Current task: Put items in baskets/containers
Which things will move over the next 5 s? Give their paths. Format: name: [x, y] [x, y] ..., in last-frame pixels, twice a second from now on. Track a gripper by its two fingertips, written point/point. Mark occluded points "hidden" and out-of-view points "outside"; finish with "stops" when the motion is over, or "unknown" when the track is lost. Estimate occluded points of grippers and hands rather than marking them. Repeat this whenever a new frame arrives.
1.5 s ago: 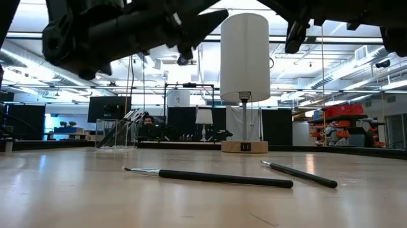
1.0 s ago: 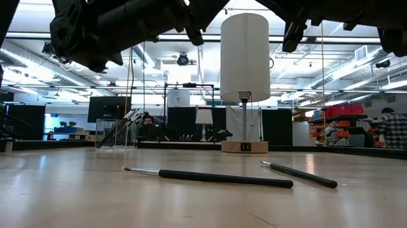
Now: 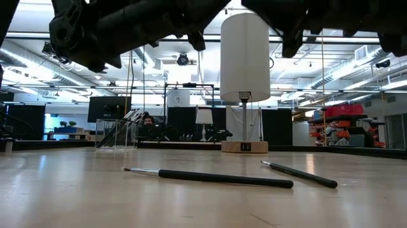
black makeup brush: [253, 11] [203, 43] [153, 75] [121, 99] [118, 114] [117, 121] [117, 124] stops
black makeup brush: [300, 174] [300, 174] [300, 174] [300, 174] [300, 174] [300, 174] [300, 174] [300, 174] [300, 174] [300, 174] [293, 167]
robot's left gripper: outside [185, 42]/[185, 42] [131, 64]/[131, 64] [130, 91]/[130, 91] [130, 100]/[131, 100] [129, 104]/[129, 104] [128, 107]/[131, 107] [132, 80]/[137, 79] [148, 71]/[149, 66] [155, 81]/[156, 77] [158, 80]/[159, 75]
robot's right gripper: [242, 1]/[241, 5] [251, 40]/[252, 50] [236, 73]/[241, 81] [235, 65]/[238, 75] [238, 63]/[241, 73] [239, 64]/[241, 73] [240, 62]/[242, 72] [240, 64]/[243, 76] [252, 92]/[254, 102] [278, 159]/[282, 159] [266, 189]/[267, 185]

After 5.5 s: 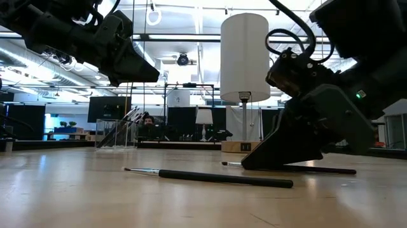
black makeup brush: [290, 168] [291, 168] [292, 168] [290, 166] [274, 122] [250, 63] [244, 55] [246, 53] [242, 54] [175, 62] [138, 71]
robot's left gripper: [158, 79]/[159, 75] [157, 80]/[159, 75] [158, 79]/[159, 74] [158, 79]/[158, 74] [163, 101]/[163, 97] [205, 76]/[203, 66] [221, 46]/[218, 28] [220, 40]/[219, 34] [218, 38]/[218, 37] [173, 57]/[173, 57] [133, 46]/[134, 45]
robot's right gripper: [253, 187]/[253, 184] [265, 190]/[265, 188] [270, 195]/[271, 192] [274, 192]/[274, 192] [238, 132]/[238, 132] [225, 50]/[226, 51] [219, 41]/[219, 42] [219, 41]/[219, 42] [225, 57]/[226, 64] [258, 87]/[260, 98] [251, 108]/[254, 114]

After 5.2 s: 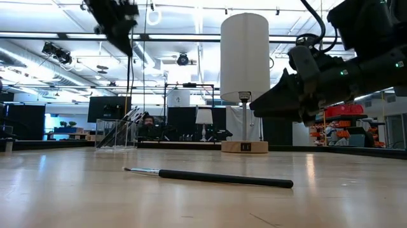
black makeup brush: [128, 73] [125, 113] [125, 122] [129, 114] [120, 125] stops
robot's left gripper: [130, 55]/[130, 55] [132, 97]/[133, 97] [128, 96]/[129, 96] [135, 100]/[135, 100] [135, 115]/[135, 115] [134, 115]/[136, 115] [135, 93]/[139, 93] [141, 68]/[142, 65] [134, 66]/[133, 63] [144, 78]/[144, 75] [144, 71]/[143, 68]
robot's right gripper: [250, 108]/[254, 115] [252, 106]/[256, 115] [252, 106]/[256, 115] [252, 106]/[256, 115] [253, 105]/[257, 114] [254, 105]/[257, 114] [255, 104]/[259, 114] [240, 89]/[242, 102] [206, 105]/[207, 117] [209, 197]/[212, 187] [211, 201]/[213, 196]

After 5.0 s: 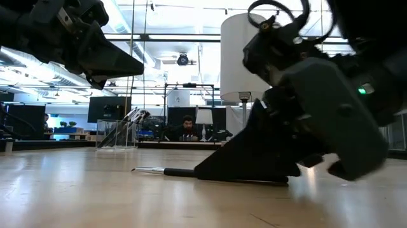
black makeup brush with tapered tip: [211, 174] [211, 172] [214, 170] [248, 106] [241, 51] [235, 6] [221, 6] [164, 25] [121, 50] [118, 77] [114, 105]
robot's left gripper: [144, 71]/[143, 68] [144, 71]/[143, 68] [140, 73]/[139, 69] [128, 84]/[124, 81] [190, 29]/[183, 10] outside outside [167, 30]/[167, 29] [127, 35]/[127, 35] [129, 84]/[129, 84] [128, 115]/[128, 115]
robot's right gripper: [209, 201]/[212, 196] [203, 201]/[207, 195] [212, 199]/[212, 199] [227, 108]/[227, 108] [217, 7]/[217, 7] outside outside [250, 23]/[250, 36] [243, 66]/[246, 75] [239, 48]/[241, 60] [238, 43]/[240, 55]

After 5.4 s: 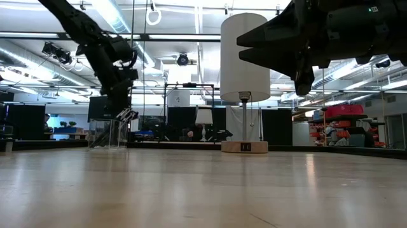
robot's left gripper: [126, 114]/[128, 114] [141, 71]/[143, 69] [142, 42]/[142, 42] [128, 57]/[128, 56] [107, 56]/[107, 56] stops
robot's right gripper: [238, 44]/[240, 56] [267, 39]/[265, 49] [305, 70]/[305, 71] [317, 79]/[317, 80] [328, 78]/[328, 78] [323, 67]/[322, 68] [311, 63]/[311, 64] [314, 70]/[313, 71] [324, 54]/[323, 55] [320, 58]/[319, 59] [320, 57]/[319, 59]

